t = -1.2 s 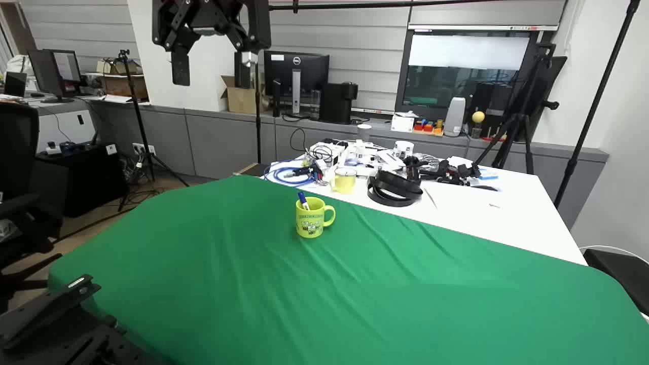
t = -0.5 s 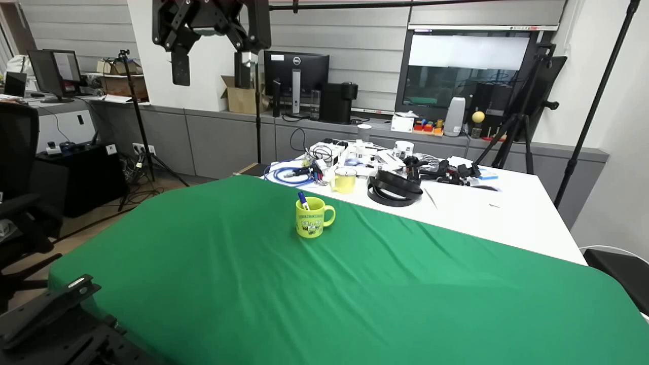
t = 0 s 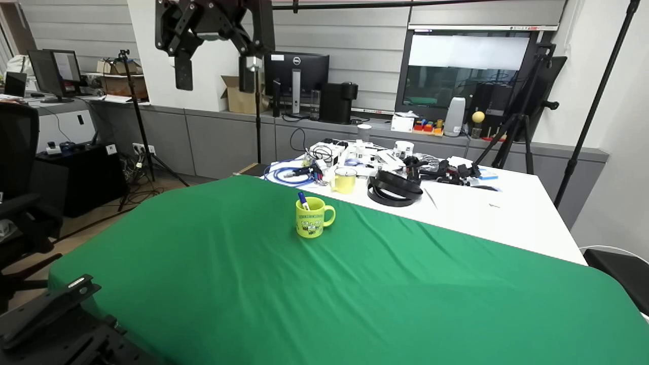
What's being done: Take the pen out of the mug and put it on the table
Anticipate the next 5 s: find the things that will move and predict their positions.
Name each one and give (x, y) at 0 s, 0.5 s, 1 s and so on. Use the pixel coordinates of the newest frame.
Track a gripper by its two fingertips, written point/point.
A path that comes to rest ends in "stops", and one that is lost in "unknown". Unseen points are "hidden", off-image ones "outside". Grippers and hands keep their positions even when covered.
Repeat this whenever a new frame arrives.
gripper: (247, 91)/(190, 88) (323, 106)/(270, 111) (328, 112)/(287, 118) (327, 112)/(288, 118) (322, 134)/(287, 141) (306, 164)/(278, 172) (306, 166)/(279, 175) (306, 168)/(279, 176) (309, 180)/(282, 189) (309, 183)/(284, 193) (311, 186)/(285, 195)

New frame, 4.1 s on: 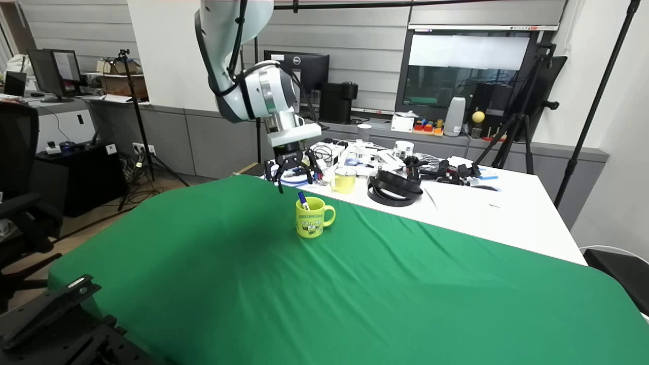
white pen with blue cap: (308, 212) (308, 212) (308, 212) (308, 212) (310, 205) (313, 195) (315, 189) (315, 200) (310, 225) (298, 261) (289, 282)
gripper: (310, 183)/(283, 191) (309, 183)/(284, 192) (311, 188)/(286, 197) (306, 195)/(294, 200) (303, 196)/(298, 198) (309, 187)/(304, 189) (313, 169)/(308, 171) (316, 168)/(310, 170) (307, 207)/(301, 209) (289, 252)/(283, 253) (284, 262)/(275, 264)

